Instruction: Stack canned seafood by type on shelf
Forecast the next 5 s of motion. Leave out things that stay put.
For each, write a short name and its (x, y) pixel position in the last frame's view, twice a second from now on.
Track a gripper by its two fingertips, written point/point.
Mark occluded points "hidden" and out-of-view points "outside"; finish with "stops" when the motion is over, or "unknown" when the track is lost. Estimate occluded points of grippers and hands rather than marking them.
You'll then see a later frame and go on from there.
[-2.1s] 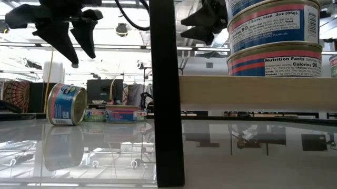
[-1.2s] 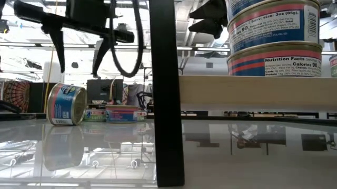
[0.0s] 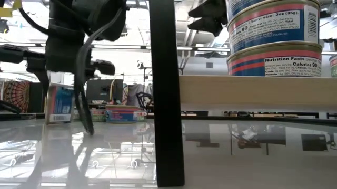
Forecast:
blue and pink salmon can: (60, 104) (96, 64) (132, 23) (188, 1) hidden hidden hidden hidden hidden hidden hidden
robot's left gripper: (68, 101)/(48, 99) (88, 66)/(73, 67) (135, 28)/(133, 25) (187, 7)/outside outside outside outside outside outside outside outside
robot's right gripper: (189, 21)/(188, 32) (188, 20)/(189, 30) (199, 41)/(200, 49) (232, 9)/(232, 20) (240, 7)/(239, 21) (261, 22)/(259, 36) (250, 13)/(248, 25) (242, 30)/(246, 38) (239, 35)/(243, 42) (241, 32)/(244, 40) (241, 32)/(244, 39)

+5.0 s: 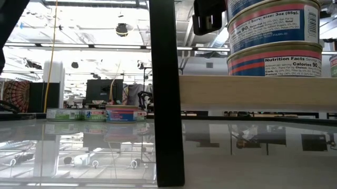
robot's left gripper: outside outside (228, 2)/outside (219, 5)/outside (185, 27)/(185, 14) (155, 31)/(157, 27) (137, 59)/(141, 64) (133, 67)/(137, 74) (131, 57)/(136, 64) (95, 89)/(99, 96) (118, 94)/(112, 105)
robot's right gripper: (241, 32)/(244, 39) (240, 31)/(243, 38) (239, 29)/(242, 37) (239, 29)/(243, 37) (234, 34)/(237, 44) (227, 18)/(229, 30) (208, 30)/(213, 38) (209, 22)/(214, 27) (208, 14)/(214, 19) (200, 42)/(206, 45) (198, 33)/(204, 37)

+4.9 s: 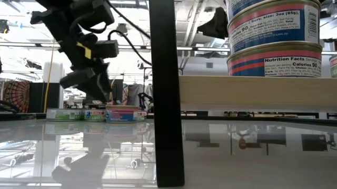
blue and pink salmon can: (122, 114) (122, 114) (123, 113) (130, 106) (138, 107) (138, 107) (135, 107) hidden hidden hidden hidden
robot's left gripper: (112, 91)/(107, 101) (115, 111)/(110, 118) (111, 114)/(111, 114) (111, 110)/(111, 110) (137, 80)/(137, 81) (147, 89)/(145, 85) (138, 101)/(135, 100) (148, 72)/(148, 70) (181, 4)/outside outside outside
robot's right gripper: (198, 33)/(204, 37) (198, 34)/(204, 38) (198, 34)/(204, 38) (198, 34)/(204, 38) (199, 33)/(203, 38) (203, 33)/(206, 39) (203, 34)/(206, 40) (203, 35)/(206, 41) (219, 40)/(222, 45) (222, 44)/(225, 48) (222, 44)/(225, 48)

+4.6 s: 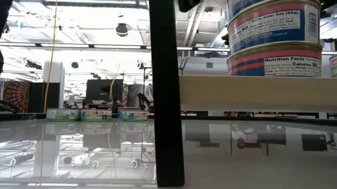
robot's left gripper: outside outside outside outside outside (188, 15)/outside (160, 13)/(161, 9) (123, 39)/(123, 43) (79, 85)/(74, 93) (95, 97)/(86, 109) (89, 113)/(84, 119)
robot's right gripper: (222, 44)/(225, 48) (222, 44)/(225, 48) (222, 43)/(225, 47) (222, 43)/(225, 47) (222, 43)/(224, 47) (221, 42)/(224, 46) (220, 39)/(222, 44) stops

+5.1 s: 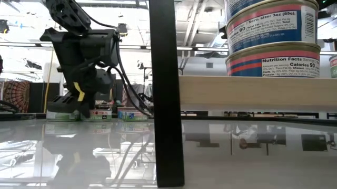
green tuna can: (96, 115) (97, 109) (97, 106) (98, 106) (90, 111) (81, 115) (78, 116) (74, 116) (71, 116) stops
robot's left gripper: (89, 114)/(85, 119) (81, 120)/(81, 120) (79, 116)/(79, 116) (91, 111)/(88, 116) (106, 93)/(102, 100) (97, 103)/(91, 108) (96, 103)/(94, 109) (91, 104)/(85, 113) (91, 97)/(87, 105) (108, 78)/(108, 82) (94, 99)/(96, 102)
robot's right gripper: (220, 37)/(221, 42) (220, 36)/(221, 42) (219, 37)/(221, 42) (218, 38)/(220, 43) (218, 38)/(220, 43) (218, 38)/(220, 43) (215, 26)/(217, 33) (203, 28)/(206, 34) (202, 30)/(205, 35) (200, 30)/(203, 36) (200, 18)/(202, 25)

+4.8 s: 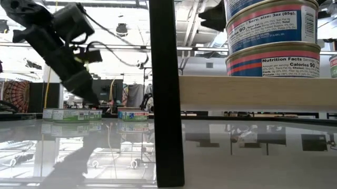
green tuna can: (71, 116) (70, 116) (69, 116) (68, 116) (72, 111) (88, 111) (103, 122) (104, 122) (107, 121) stops
robot's left gripper: (98, 100)/(100, 103) (81, 103)/(81, 106) (74, 102)/(70, 105) (68, 104)/(62, 108) (63, 118)/(62, 118) (57, 112)/(57, 112) (86, 72)/(86, 72) (98, 110)/(98, 110) (106, 105)/(106, 105) (101, 104)/(103, 105) (108, 101)/(112, 96)
robot's right gripper: (199, 22)/(201, 29) (200, 17)/(202, 24) (201, 21)/(203, 28) (201, 21)/(202, 28) (201, 21)/(202, 28) (201, 21)/(202, 28) (201, 24)/(203, 32) (200, 10)/(200, 21) stops

